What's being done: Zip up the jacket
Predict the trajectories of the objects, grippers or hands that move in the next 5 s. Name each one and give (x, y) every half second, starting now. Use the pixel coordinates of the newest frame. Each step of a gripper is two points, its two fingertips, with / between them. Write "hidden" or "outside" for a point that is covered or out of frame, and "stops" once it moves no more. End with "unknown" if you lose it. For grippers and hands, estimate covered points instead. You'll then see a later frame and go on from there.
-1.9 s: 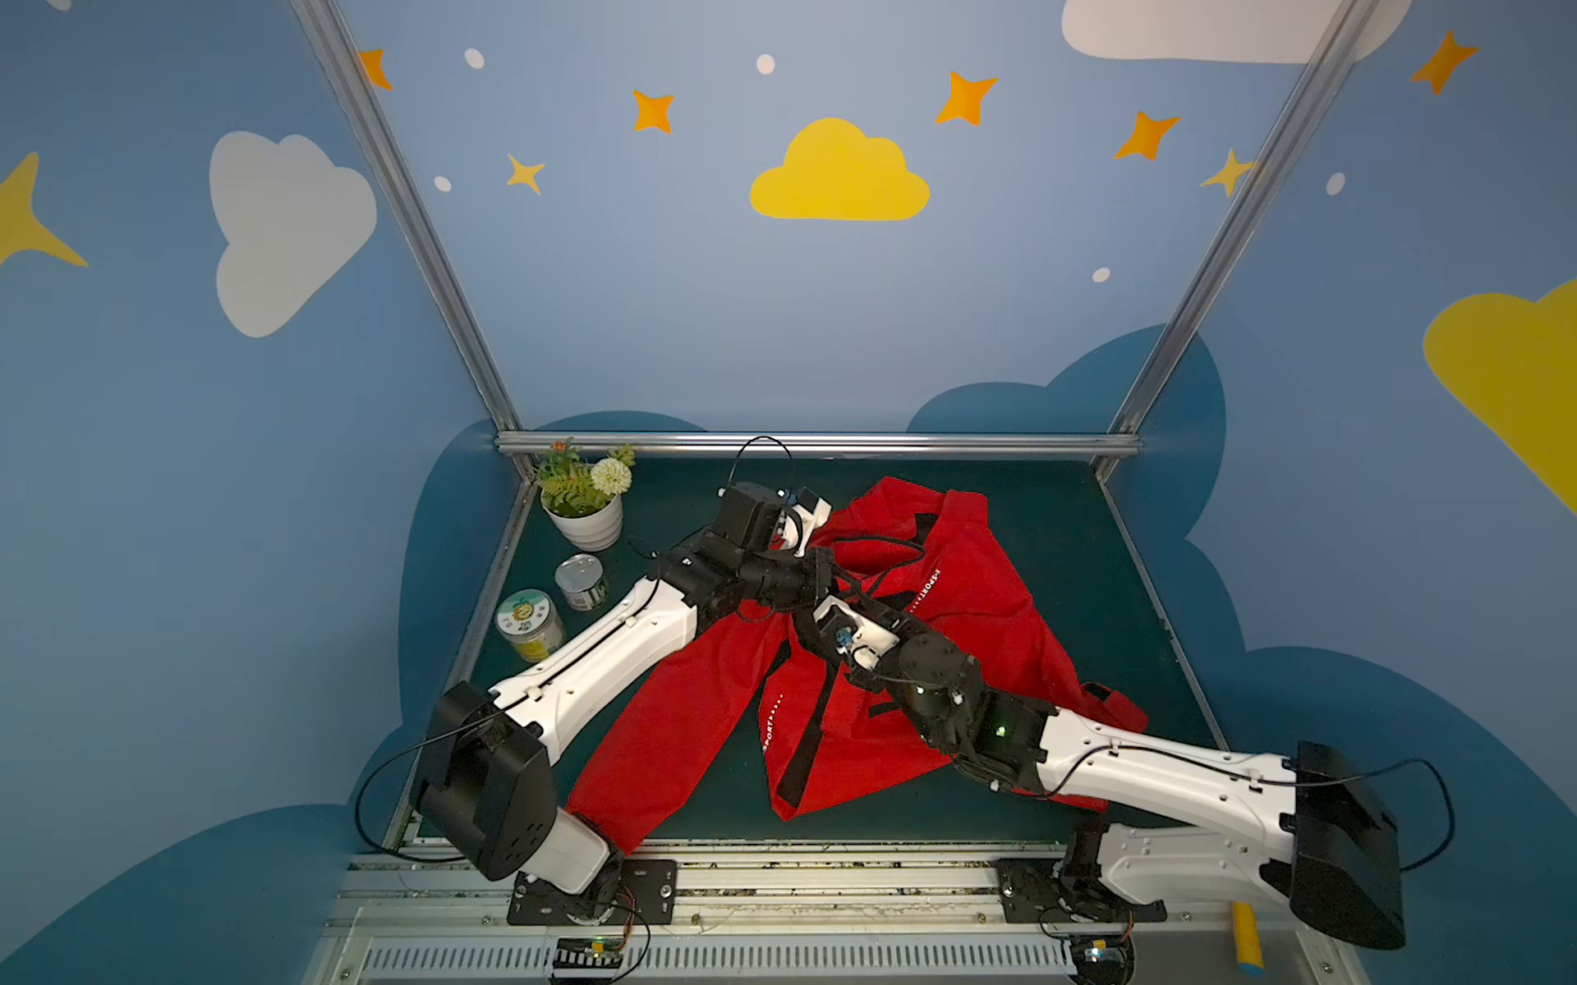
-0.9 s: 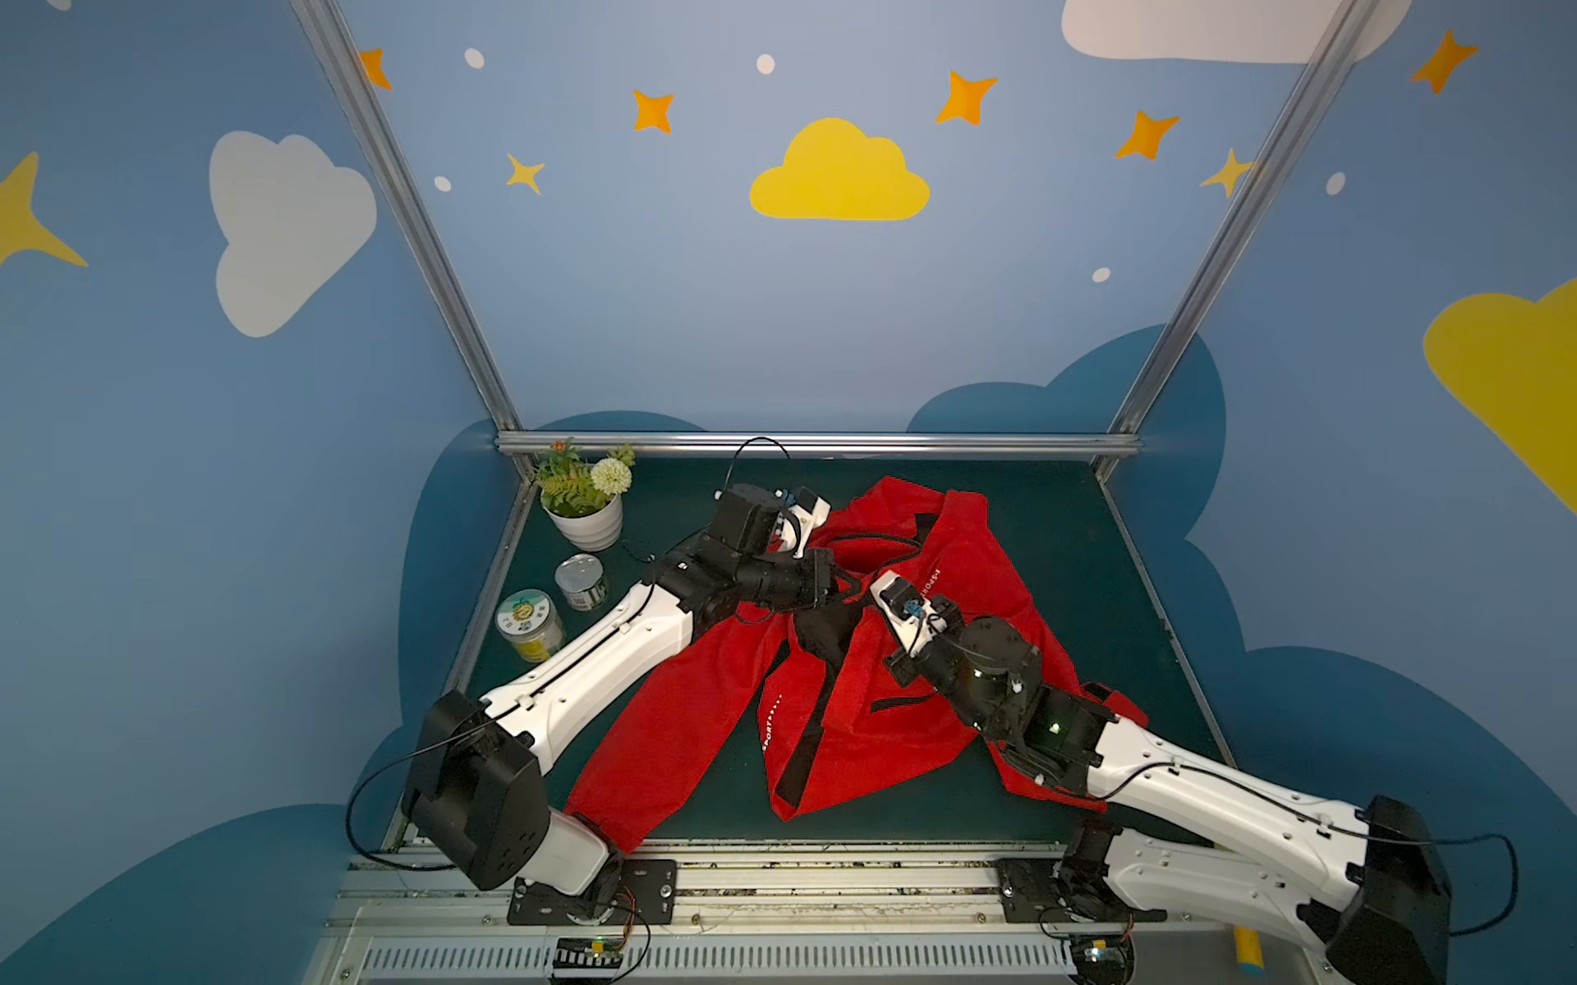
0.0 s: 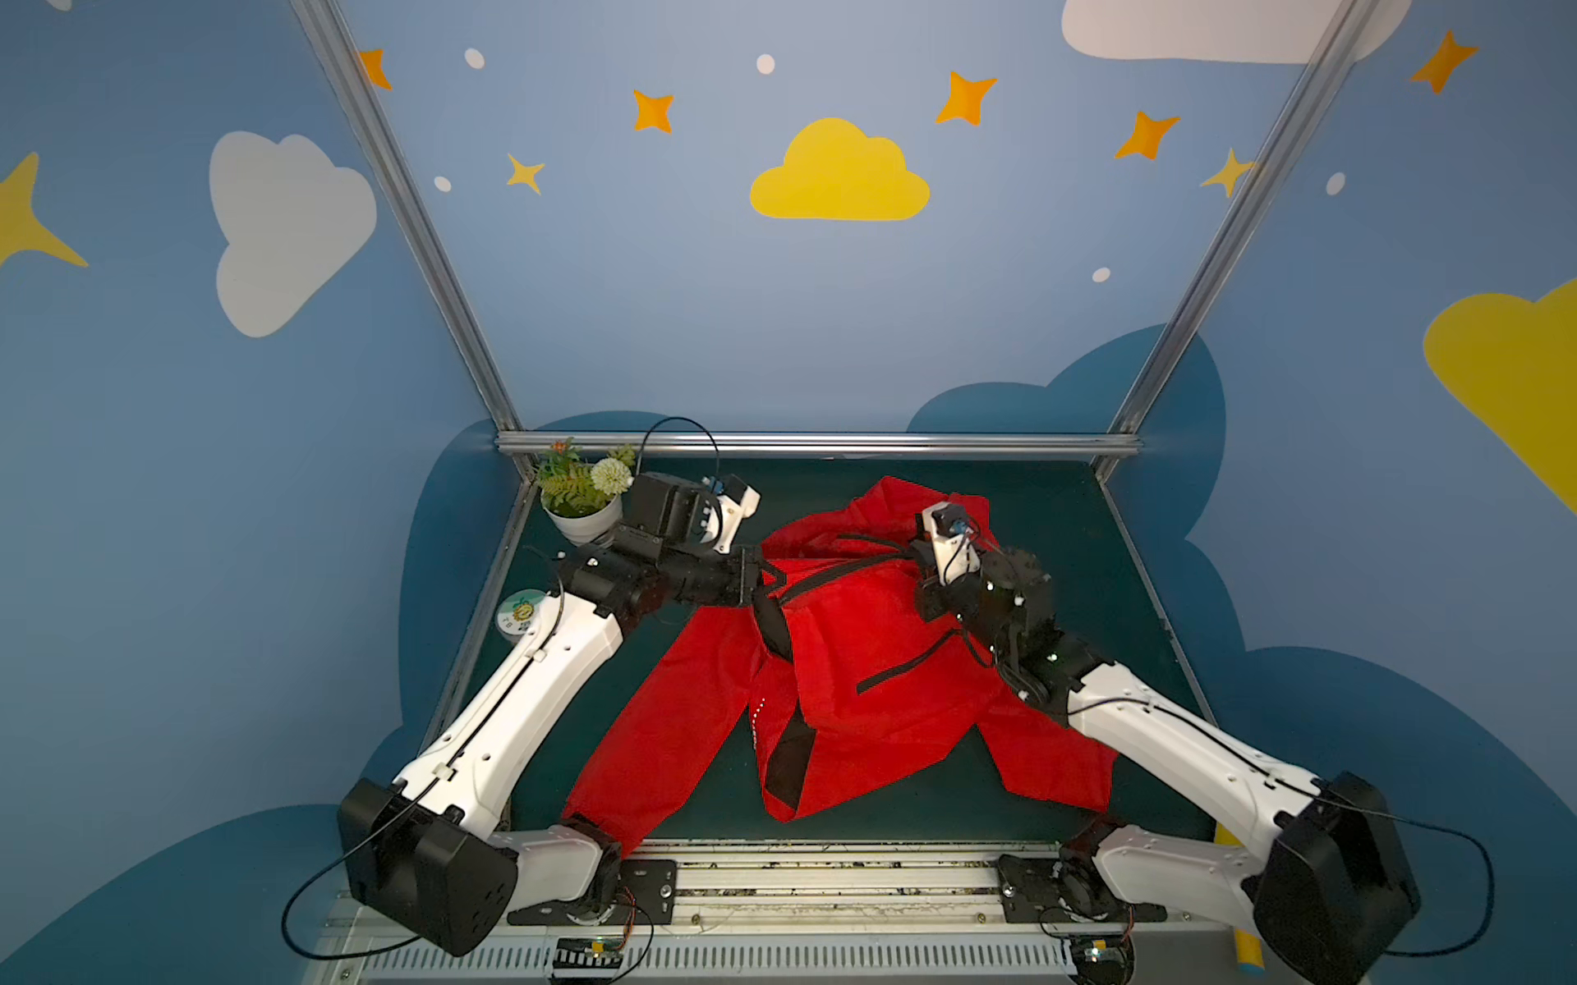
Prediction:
red jacket: (857, 665) (872, 552) (875, 562) (882, 600) (892, 626) (887, 618) (871, 605) (856, 545) (837, 471) (839, 557) (867, 633)
left gripper: (766, 584)/(761, 593) (750, 411)/(747, 423) (712, 510)/(710, 520) (687, 607)/(686, 617) (679, 627)/(679, 637) (668, 533)/(668, 543) (685, 482)/(684, 493) (693, 409)/(691, 422) (636, 367)/(635, 381) (617, 502)/(617, 513) (649, 632)/(649, 643)
right gripper: (917, 557)/(922, 547) (956, 442)/(959, 430) (970, 552)/(973, 539) (1004, 639)/(1009, 628) (1044, 657)/(1051, 647) (1047, 603)/(1052, 593) (1016, 541)/(1021, 530) (991, 443)/(997, 430) (1008, 382)/(1015, 369) (1020, 530)/(1028, 519) (1046, 654)/(1052, 644)

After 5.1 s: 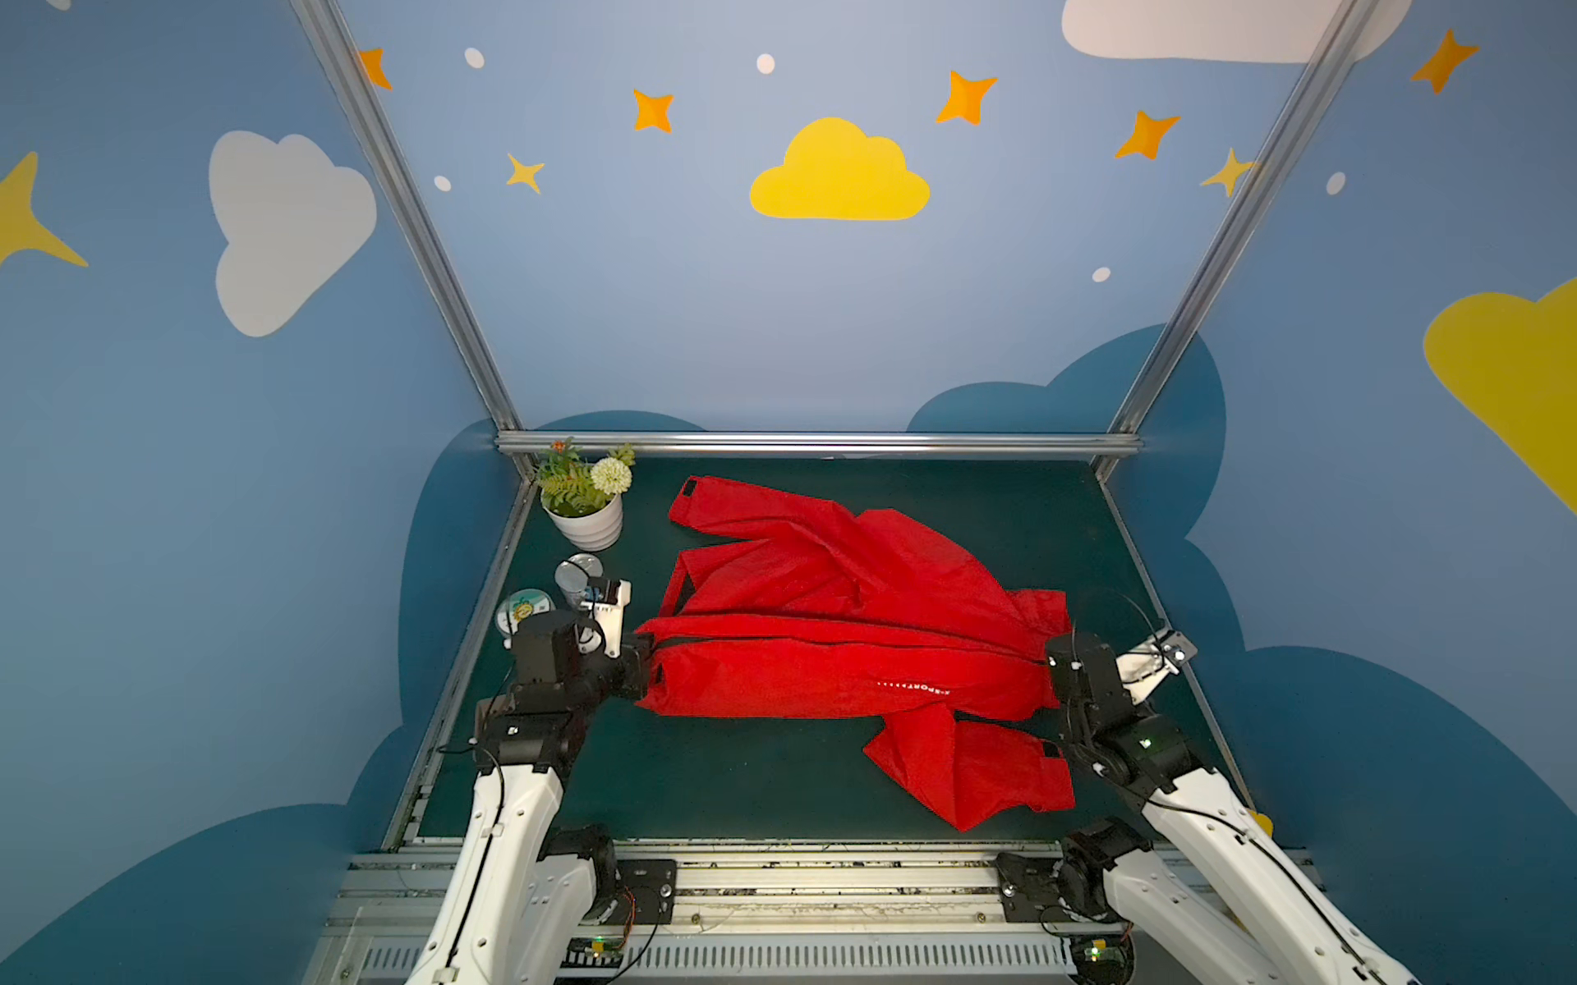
red jacket: (867, 643) (876, 658) (888, 668) (890, 670) (890, 670) (889, 669) (887, 660) (887, 586) (899, 625) stops
left gripper: (651, 650)/(651, 662) (659, 704)/(655, 715) (671, 731)/(666, 741) (677, 734)/(672, 744) (684, 736)/(679, 746) (688, 732)/(683, 741) (692, 715)/(687, 725) (679, 567)/(676, 577) (703, 704)/(698, 714) (705, 721)/(700, 731) (705, 719)/(700, 729)
right gripper: (1047, 660)/(1052, 650) (1060, 677)/(1063, 667) (1081, 684)/(1084, 672) (1093, 731)/(1078, 681) (1077, 741)/(1058, 680) (1047, 724)/(1038, 679) (1029, 687)/(1026, 673) (1034, 563)/(1041, 553) (1063, 667)/(1072, 659) (1083, 718)/(1100, 670) (1019, 683)/(1013, 646)

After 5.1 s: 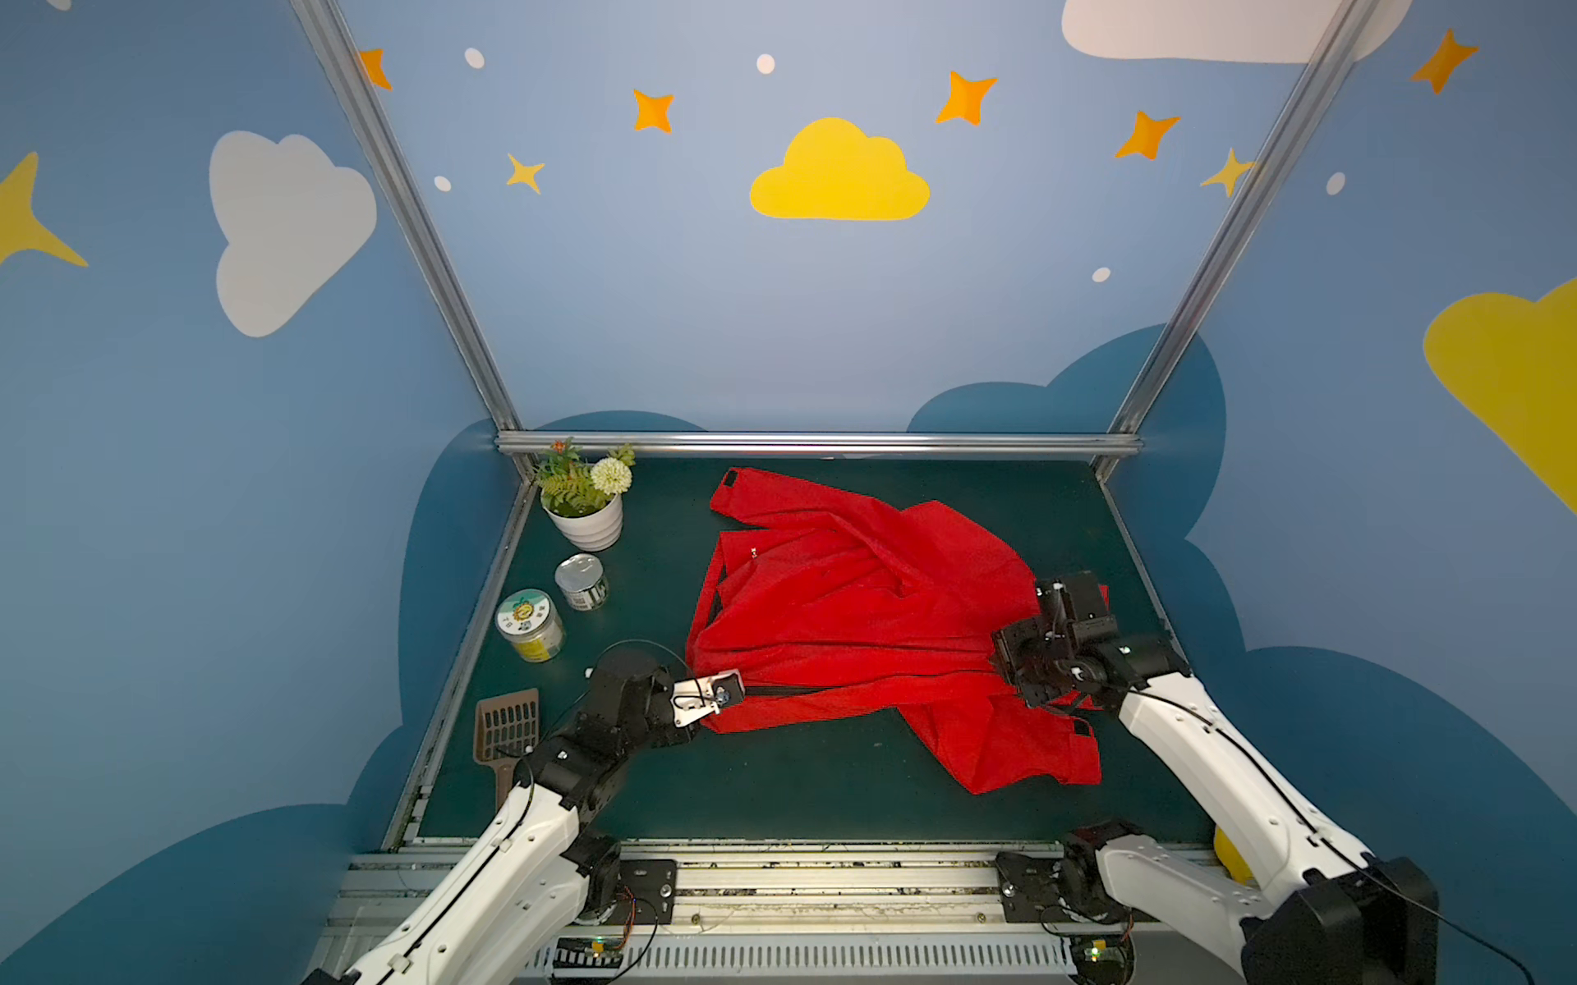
red jacket: (897, 628) (895, 633) (894, 642) (892, 648) (892, 648) (892, 648) (883, 652) (855, 649) stops
left gripper: (705, 719)/(700, 729) (703, 719)/(698, 729) (739, 709)/(719, 733) (821, 717)/(784, 746) (864, 730)/(838, 753) (863, 742)/(841, 754) (845, 748)/(834, 756) (804, 732)/(794, 741) (754, 698)/(747, 714) (701, 655)/(697, 680) (658, 621)/(658, 653)
right gripper: (1010, 677)/(1000, 643) (1005, 718)/(999, 700) (1010, 732)/(1002, 714) (1035, 724)/(1018, 685) (1048, 672)/(1028, 637) (1058, 661)/(1039, 626) (1064, 660)/(1044, 625) (1058, 648)/(1072, 617) (1047, 643)/(1069, 613) (1033, 644)/(1043, 613) (1023, 645)/(1023, 613)

